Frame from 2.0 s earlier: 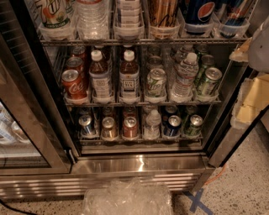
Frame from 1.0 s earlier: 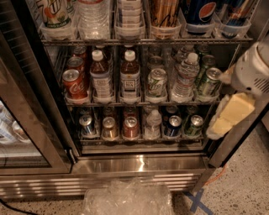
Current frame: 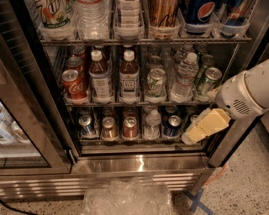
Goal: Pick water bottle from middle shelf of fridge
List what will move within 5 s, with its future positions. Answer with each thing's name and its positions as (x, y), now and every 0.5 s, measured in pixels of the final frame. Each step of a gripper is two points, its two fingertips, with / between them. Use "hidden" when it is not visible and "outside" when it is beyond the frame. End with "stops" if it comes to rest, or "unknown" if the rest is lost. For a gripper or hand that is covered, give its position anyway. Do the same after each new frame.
robot gripper with yellow fingers: (185, 141)/(208, 95) (169, 140)/(201, 103) (145, 149)/(186, 122) (143, 146)/(182, 127) (143, 140)/(182, 123) (145, 135)/(185, 121) (148, 126)/(189, 114) (147, 116)/(190, 108) (147, 111)/(192, 105) (153, 109)/(196, 105) (158, 107)/(201, 104)

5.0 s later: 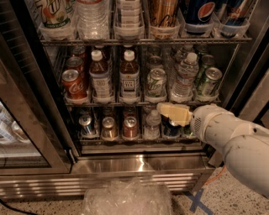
robot gripper with yellow fingers: (158, 107)/(201, 104) (154, 101)/(196, 100) (154, 94)/(194, 93) (158, 88)/(195, 87) (160, 86)/(196, 85) (159, 84)/(195, 84) (159, 83)/(193, 84) (161, 84)/(193, 86) (164, 84)/(194, 86) (166, 82)/(195, 85) (168, 79)/(195, 83)

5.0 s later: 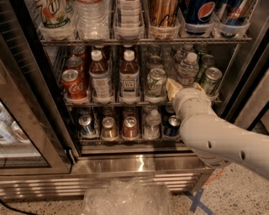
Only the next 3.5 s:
clear water bottle with white cap: (185, 78) (185, 78) (185, 78) (187, 77) (189, 76) (191, 76) (192, 76) (201, 74)
robot gripper with yellow fingers: (168, 79)/(195, 83) (170, 76)/(196, 80) (173, 76)/(195, 80) (174, 75)/(197, 80) (176, 74)/(199, 79) (177, 73)/(200, 79) (179, 72)/(202, 78) (185, 69)/(210, 76)

